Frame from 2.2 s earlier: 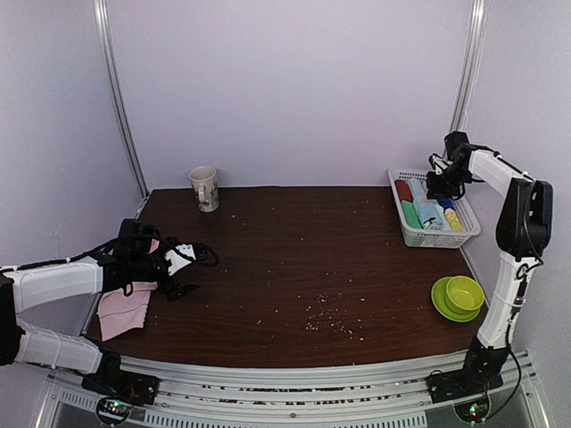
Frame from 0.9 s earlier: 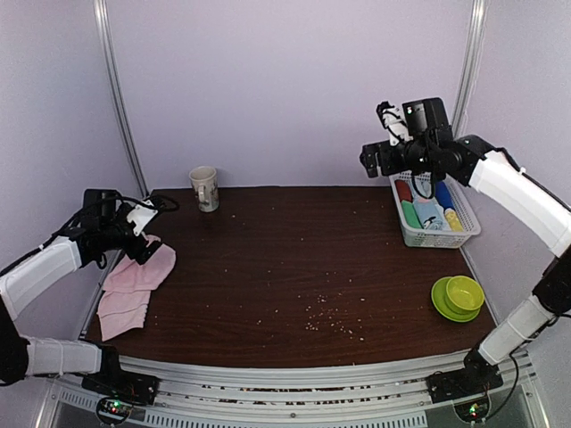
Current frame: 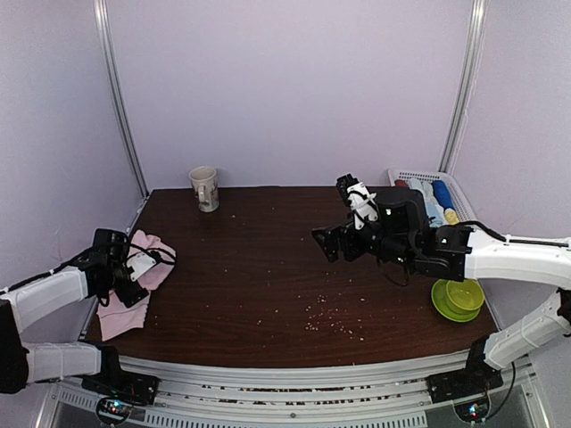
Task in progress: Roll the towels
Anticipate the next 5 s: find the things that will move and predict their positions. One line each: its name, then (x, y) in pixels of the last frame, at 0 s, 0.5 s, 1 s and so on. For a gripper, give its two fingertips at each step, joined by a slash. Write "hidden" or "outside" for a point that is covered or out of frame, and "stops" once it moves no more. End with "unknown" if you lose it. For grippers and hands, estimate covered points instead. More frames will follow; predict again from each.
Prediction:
pink towel: (133, 284) (133, 284) (149, 286) (165, 287) (183, 293) (198, 300) (198, 300) (198, 300) (198, 300) (202, 299) (234, 290)
robot's left gripper: (124, 264)/(141, 292) (128, 269)/(140, 289) (137, 272)/(137, 273) (180, 223)/(180, 224) (225, 246)/(225, 247) (244, 229)/(244, 254) (123, 236)/(140, 256) (111, 250)/(129, 267) (112, 253)/(131, 268) (111, 249)/(130, 266) (121, 256)/(132, 281)
robot's right gripper: (314, 232)/(348, 216) (320, 223)/(358, 213) (316, 239)/(347, 226) (271, 284)/(294, 257) (225, 326)/(237, 290) (242, 346)/(240, 309) (236, 340)/(233, 310) (228, 345)/(231, 318) (219, 347)/(230, 317) (234, 324)/(234, 323) (299, 225)/(300, 225)

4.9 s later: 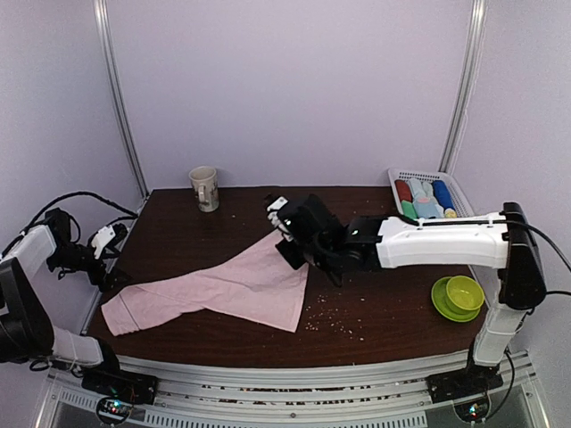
pink towel: (227, 291) (270, 288) (271, 287) (273, 287) (277, 257) (285, 245) (296, 263) (296, 265) (295, 266) (285, 257) (274, 244)
robot's left gripper: (120, 255)/(132, 279) (144, 266)/(149, 288) (160, 276)/(165, 296) (170, 291)/(170, 293) (168, 248)/(168, 248) (170, 273)/(168, 294) (180, 249)/(183, 276) (206, 263)/(203, 294) (212, 273)/(211, 287) (208, 264)/(208, 265) (176, 199)/(176, 199)
robot's right gripper: (288, 236)/(288, 235) (336, 229)/(336, 229) (339, 228)/(339, 228) (339, 227)/(340, 226) (353, 216)/(354, 216) (359, 207)/(360, 207) (359, 216)/(359, 216) (357, 221)/(357, 221) (355, 224)/(356, 224) (356, 223)/(356, 223) (368, 197)/(368, 197)

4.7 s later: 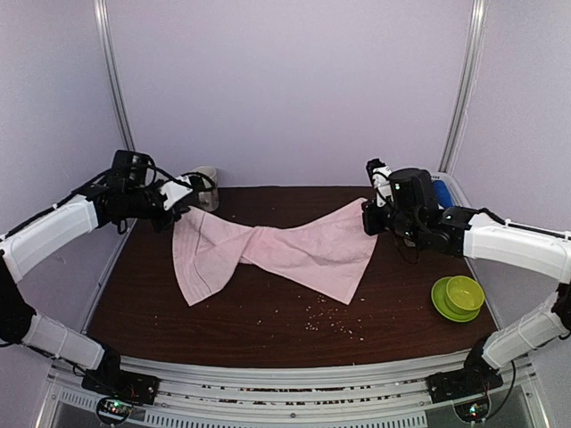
pink towel: (277, 250) (272, 238) (272, 240) (273, 254) (272, 271) (263, 274) (251, 280) (245, 293) stops
robot's left gripper: (189, 209)/(189, 210) (156, 197)/(157, 197) (143, 188)/(143, 188) (140, 200)/(141, 200) (146, 221)/(147, 221) (140, 204)/(140, 205) (153, 232)/(153, 232) (162, 256)/(162, 256) stops
robot's right gripper: (364, 206)/(365, 205) (373, 197)/(373, 197) (378, 195)/(378, 195) (385, 203)/(386, 203) (361, 235)/(362, 235) (370, 198)/(371, 198) (340, 260)/(344, 259) (327, 269)/(338, 264) (326, 268)/(337, 260) (329, 278)/(340, 268) (332, 275)/(336, 270)

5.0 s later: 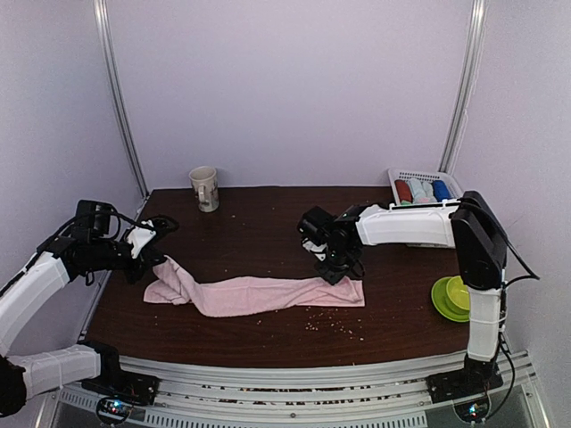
pink towel: (245, 293) (245, 293) (247, 292) (254, 259) (267, 234) (281, 261) (281, 259) (281, 256) (284, 263) (286, 267) (288, 271)
robot's left gripper: (164, 258)/(164, 258) (164, 259)/(165, 259) (164, 260)/(164, 260) (148, 202)/(148, 203) (117, 185)/(118, 186) (163, 217)/(164, 217) (184, 221)/(184, 221) (181, 223)/(181, 224) (178, 241)/(179, 241) (178, 253)/(178, 254) (180, 270)/(180, 270)
robot's right gripper: (332, 275)/(336, 270) (331, 276)/(334, 272) (331, 270)/(332, 270) (359, 200)/(359, 200) (419, 170)/(419, 170) (388, 197)/(388, 197) (372, 197)/(372, 197) (377, 211)/(377, 211) (384, 212)/(384, 212) (388, 222)/(388, 222) (388, 229)/(388, 229)

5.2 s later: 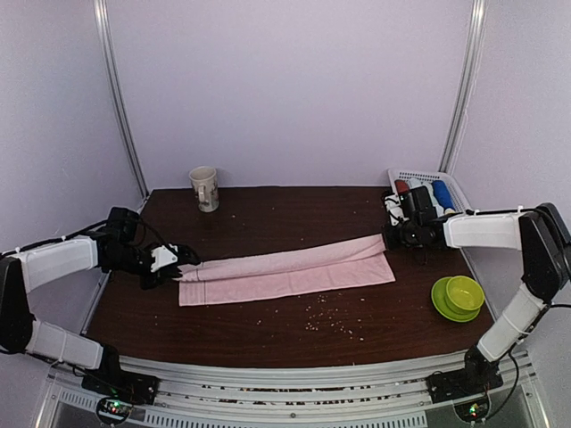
robot's left gripper: (180, 274)/(180, 275) (181, 286)/(181, 286) (181, 293)/(181, 294) (181, 297)/(181, 300) (181, 297)/(179, 312) (181, 280)/(180, 305) (178, 267)/(182, 292) (176, 268)/(182, 294) (174, 267)/(181, 294) (170, 265)/(179, 291) (166, 263)/(177, 287)
robot's right gripper: (387, 232)/(387, 232) (386, 247)/(386, 247) (387, 250)/(387, 249) (386, 252)/(386, 252) (384, 255)/(393, 252) (391, 245)/(407, 242) (377, 252)/(393, 253) (380, 263)/(394, 266) (379, 259)/(380, 259) (392, 241)/(392, 241) (319, 230)/(319, 230)

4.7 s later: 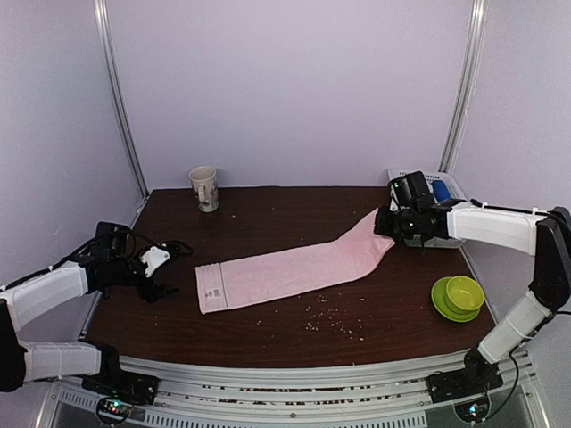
pink towel: (298, 269) (267, 277) (256, 279) (255, 281) (254, 281) (254, 281) (254, 281) (254, 281) (254, 281) (251, 282) (246, 283)
robot's left gripper: (168, 263)/(178, 288) (163, 265)/(175, 289) (159, 262)/(173, 286) (159, 261)/(172, 285) (158, 260)/(173, 285) (161, 253)/(177, 281) (189, 238)/(200, 258) (208, 248)/(218, 263) (212, 265)/(213, 266) (209, 270)/(209, 270) (201, 264)/(201, 264)
robot's right gripper: (376, 225)/(377, 225) (279, 241)/(280, 241) (241, 245)/(242, 245) (237, 262)/(237, 262) (221, 267)/(228, 266) (232, 275)/(248, 271) (275, 270)/(298, 259) (295, 267)/(330, 253) (304, 260)/(339, 249) (304, 260)/(340, 249) (299, 263)/(335, 251)

